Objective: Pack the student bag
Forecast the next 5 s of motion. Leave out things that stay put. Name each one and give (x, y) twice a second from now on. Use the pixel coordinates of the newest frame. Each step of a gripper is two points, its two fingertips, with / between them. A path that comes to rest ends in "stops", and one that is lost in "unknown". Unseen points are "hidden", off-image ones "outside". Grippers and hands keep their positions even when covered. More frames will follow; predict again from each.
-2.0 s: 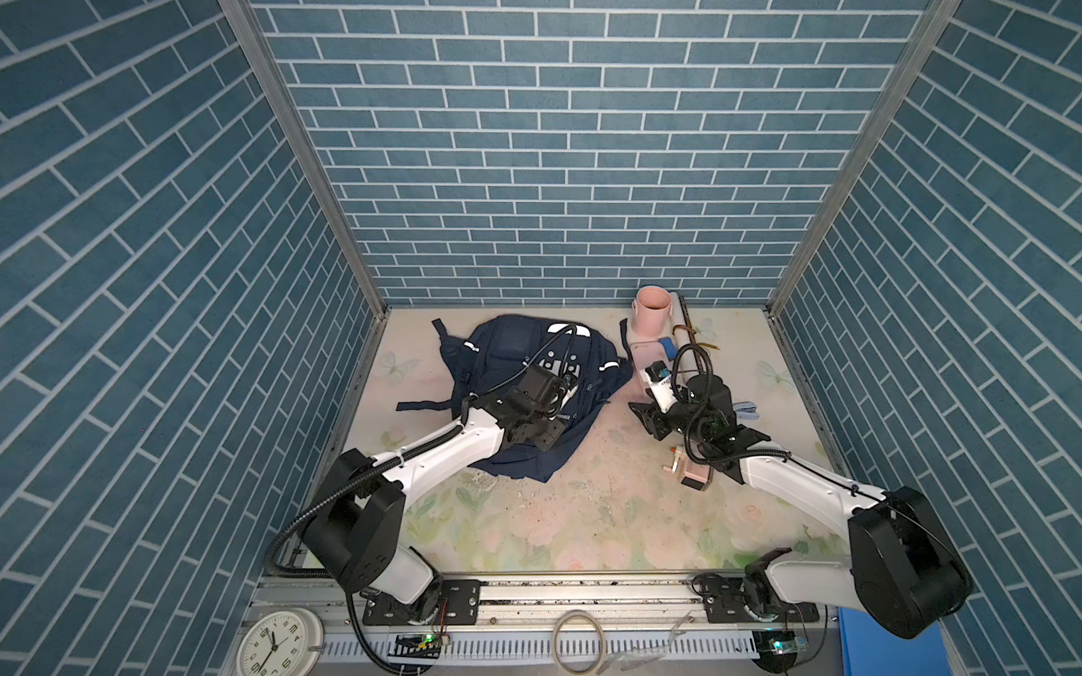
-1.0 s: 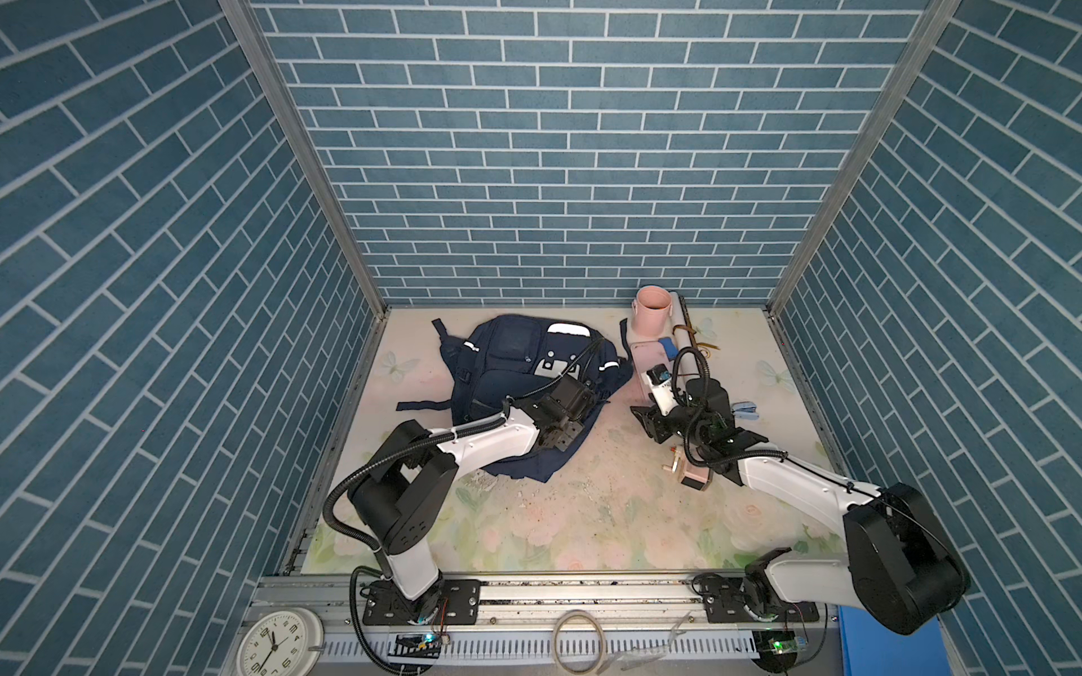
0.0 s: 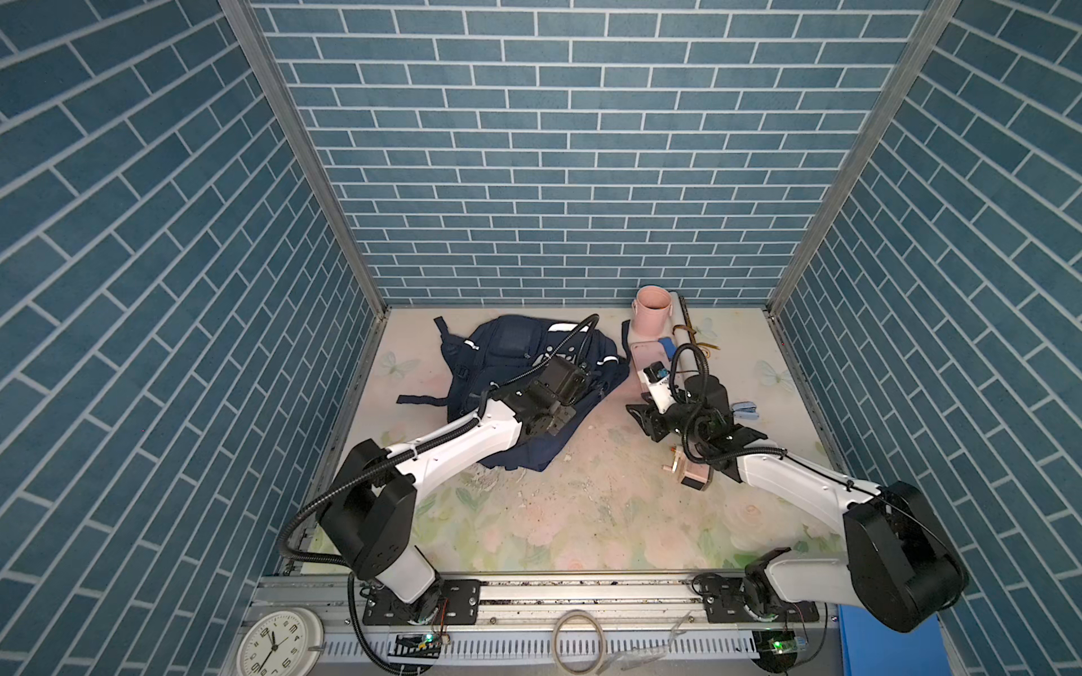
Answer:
navy blue backpack: (526, 385) (526, 392) (526, 402) (524, 407) (523, 409) (522, 410) (522, 411) (522, 412) (522, 412) (528, 412) (539, 411)
left gripper: (560, 428)/(566, 421) (556, 426)/(563, 419) (536, 421)/(543, 414) (527, 428)/(534, 421) (523, 430)/(530, 424) (522, 431)/(529, 424) (522, 431)/(529, 424) (522, 434)/(529, 428) (522, 434)/(529, 428) (538, 430)/(545, 423) (558, 419)/(563, 412)
right gripper: (626, 406)/(641, 424) (587, 382)/(597, 401) (600, 394)/(609, 407) (592, 389)/(600, 399) (588, 394)/(595, 402) (585, 393)/(592, 401) (585, 392)/(592, 401) (587, 395)/(592, 402) (587, 395)/(592, 401) (591, 393)/(597, 401) (576, 417)/(582, 422)

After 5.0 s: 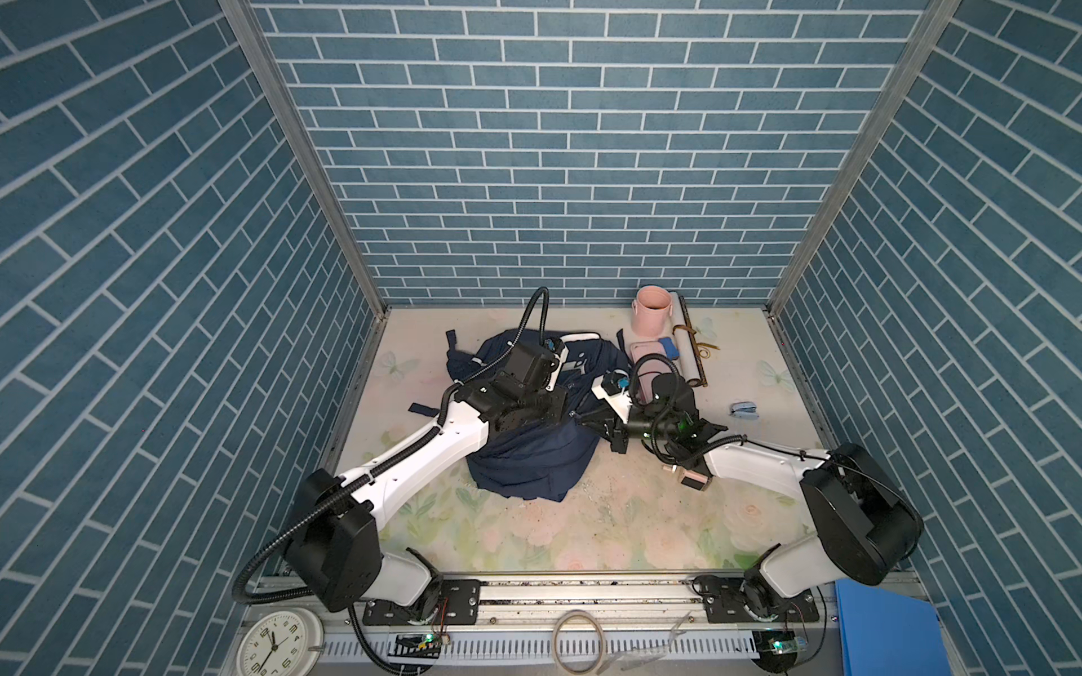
navy blue backpack: (539, 411) (544, 407) (544, 406) (543, 405) (540, 404) (531, 415) (536, 412) (539, 406) (544, 400) (552, 394) (557, 389)
left gripper: (558, 419)/(563, 412) (573, 411)/(578, 402) (531, 458)/(549, 439) (536, 456)/(552, 442) (550, 446)/(558, 438) (561, 432)/(567, 425) (565, 408)/(569, 401) (565, 388)/(569, 381) (560, 365)/(562, 359) (567, 346)/(567, 339) (563, 338)/(563, 332)
right gripper: (576, 417)/(582, 422) (580, 422)/(585, 428) (588, 431)/(593, 436) (590, 422)/(595, 427) (594, 394)/(599, 401) (602, 388)/(607, 395) (600, 408)/(605, 415) (594, 417)/(599, 423) (596, 412)/(601, 419) (575, 414)/(581, 420) (543, 417)/(548, 424)

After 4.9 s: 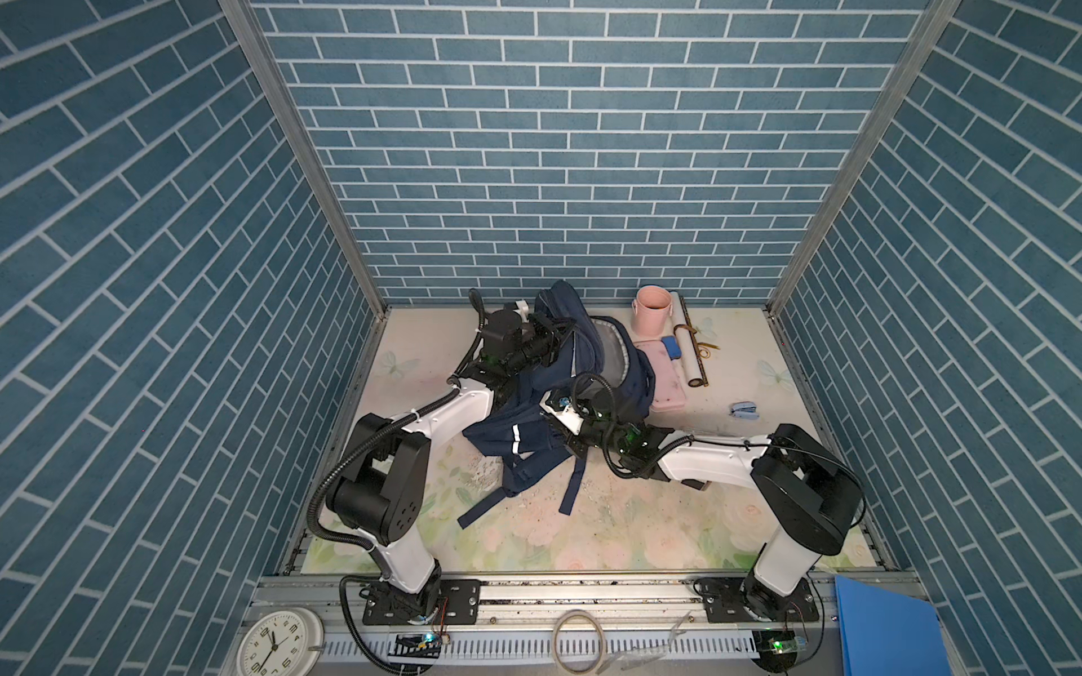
navy blue backpack: (560, 387) (548, 395) (511, 402) (492, 402) stops
flat pink pencil case: (659, 373) (659, 373) (656, 373) (656, 373) (656, 373) (655, 373) (654, 373) (654, 372) (653, 372) (649, 358) (643, 338)
left gripper: (568, 335)/(568, 328) (544, 353)/(544, 346) (512, 385)/(516, 379) (600, 382)/(600, 365) (634, 386)/(627, 369) (654, 388)/(640, 371) (660, 387)/(642, 371) (661, 386)/(643, 373) (661, 389)/(646, 378) (658, 379)/(646, 370) (653, 363)/(645, 356)
right gripper: (543, 414)/(548, 421) (544, 429)/(549, 436) (629, 394)/(642, 417) (671, 375)/(676, 392) (665, 382)/(675, 397) (666, 388)/(678, 400) (672, 386)/(684, 396) (677, 382)/(687, 392) (676, 387)/(686, 396) (672, 380)/(681, 390) (669, 364)/(675, 377)

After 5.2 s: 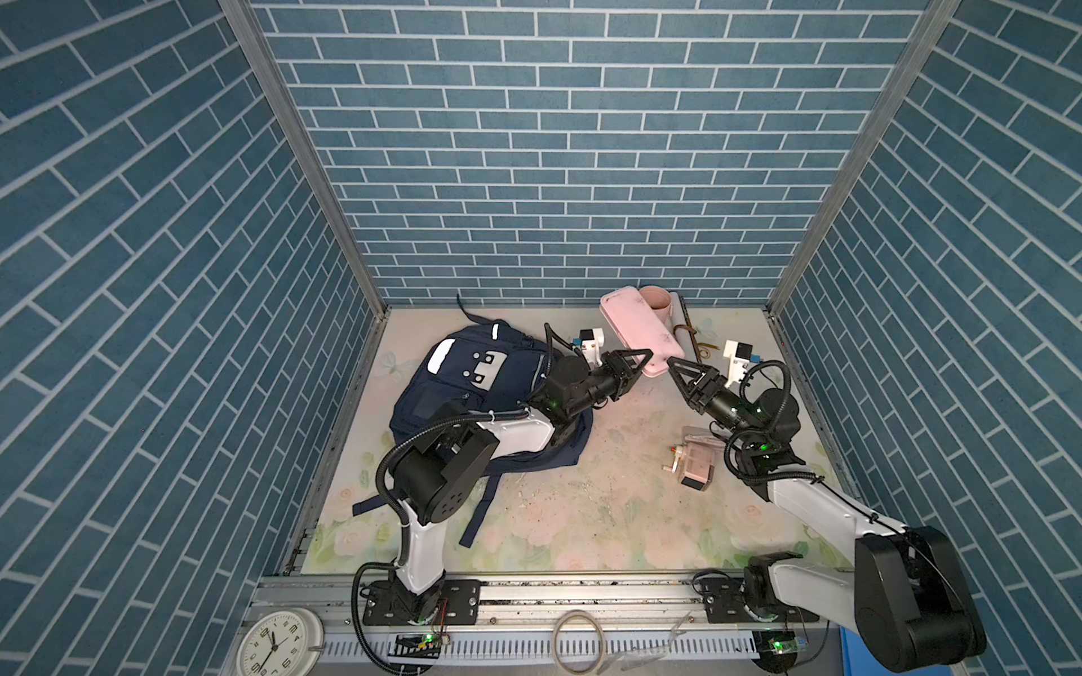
navy blue backpack: (490, 402) (490, 402) (490, 402) (490, 402) (490, 402) (490, 402) (499, 403) (514, 404) (523, 404) stops
flat pink pencil case: (641, 330) (638, 327) (638, 330) (641, 340) (642, 352) (641, 367) (626, 381) (602, 396) (545, 404) (534, 412) (534, 417)
left gripper: (651, 357)/(644, 350) (649, 356)/(642, 349) (650, 359)/(642, 353) (642, 365)/(633, 359) (597, 388)/(593, 373) (551, 432)/(560, 415) (542, 428)/(551, 415) (544, 398)/(548, 387) (540, 389)/(542, 379) (534, 394)/(536, 384) (552, 421)/(555, 410)
right gripper: (668, 358)/(673, 372) (665, 355)/(669, 371) (663, 353)/(669, 372) (664, 354)/(672, 377) (663, 365)/(673, 386) (661, 377)/(673, 398) (646, 386)/(659, 408) (623, 397)/(638, 417) (570, 393)/(581, 412) (578, 381)/(592, 399) (655, 367)/(664, 392)

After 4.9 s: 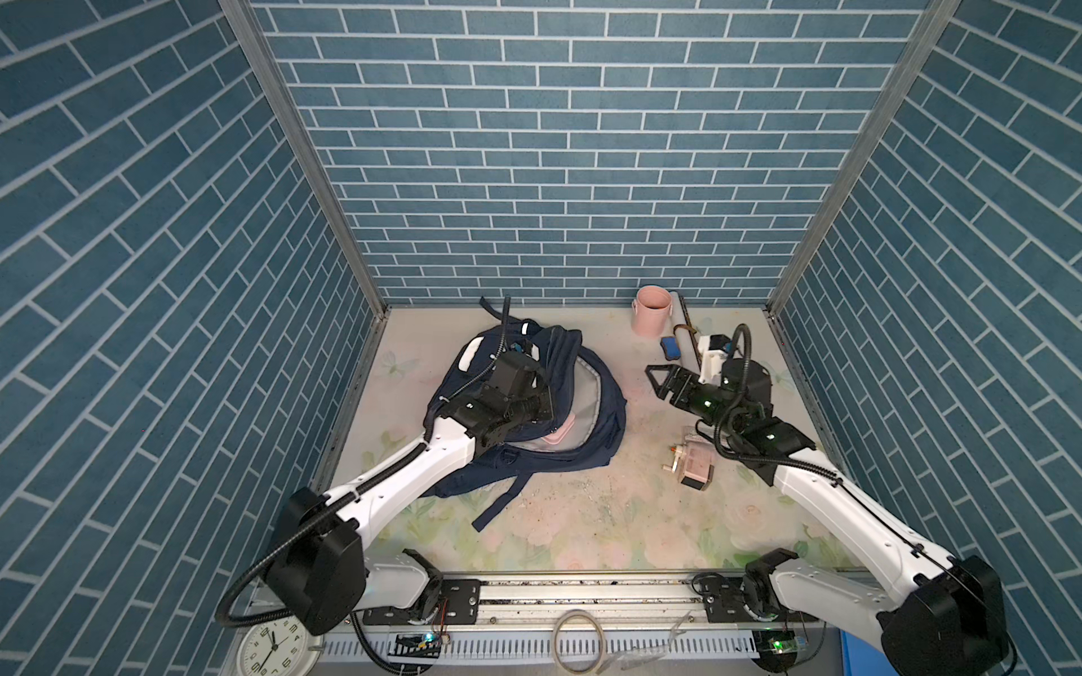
pink crank pencil sharpener: (693, 466) (693, 466) (693, 466) (693, 466) (694, 465) (685, 451) (670, 430) (649, 412) (619, 390) hidden hidden
left gripper: (544, 417)/(548, 407) (589, 437)/(595, 418) (605, 428)/(612, 409) (606, 427)/(613, 410) (591, 439)/(599, 427) (579, 433)/(586, 423) (570, 418)/(575, 408) (559, 407)/(562, 397) stops
right gripper: (647, 367)/(658, 392) (688, 384)/(692, 405) (685, 436)/(685, 458) (682, 454)/(682, 479) (686, 454)/(685, 478) (680, 445)/(679, 467) (668, 430)/(669, 450) (648, 417)/(651, 435) (615, 391)/(618, 411) (586, 375)/(588, 395) (604, 379)/(612, 398)

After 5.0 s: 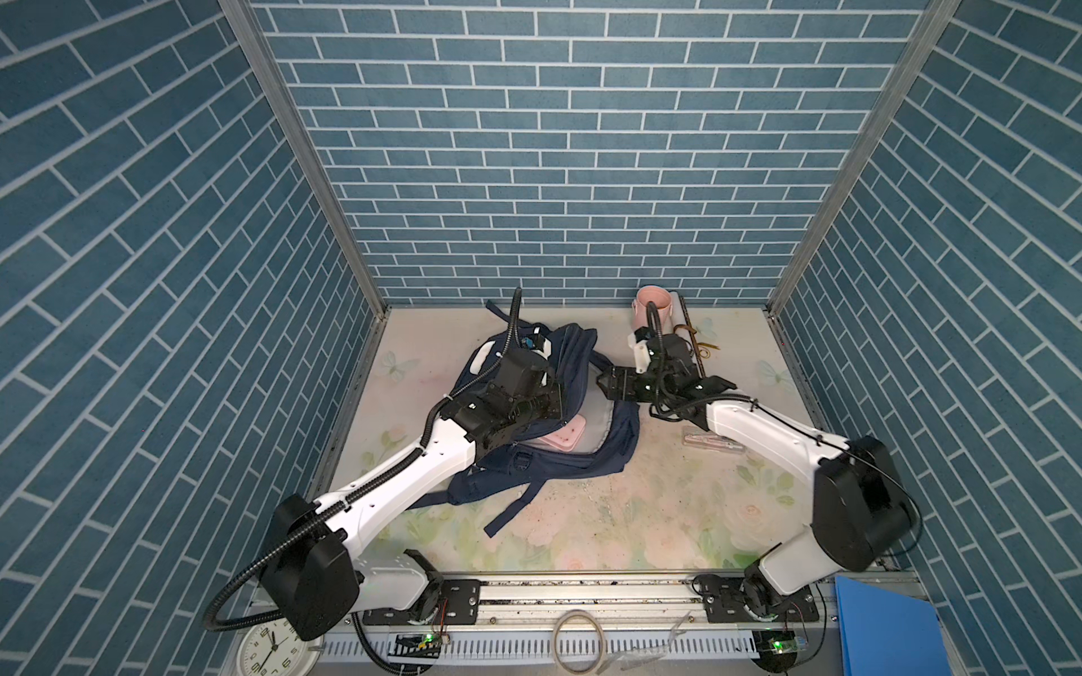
navy blue backpack: (544, 409) (550, 409) (551, 405) (555, 399) (558, 399) (560, 409) (570, 417) stops
left gripper: (555, 414)/(558, 404) (572, 434)/(579, 423) (532, 458)/(546, 447) (527, 471)/(539, 461) (538, 468)/(547, 458) (553, 464)/(561, 455) (568, 469)/(574, 461) stops
right gripper: (598, 377)/(607, 395) (646, 404)/(650, 423) (642, 418)/(646, 428) (650, 399)/(655, 408) (654, 387)/(658, 397) (638, 415)/(642, 424) (607, 439)/(613, 445) (611, 445)/(618, 449) (609, 443)/(616, 446) (610, 441)/(619, 445) (641, 450)/(663, 443)

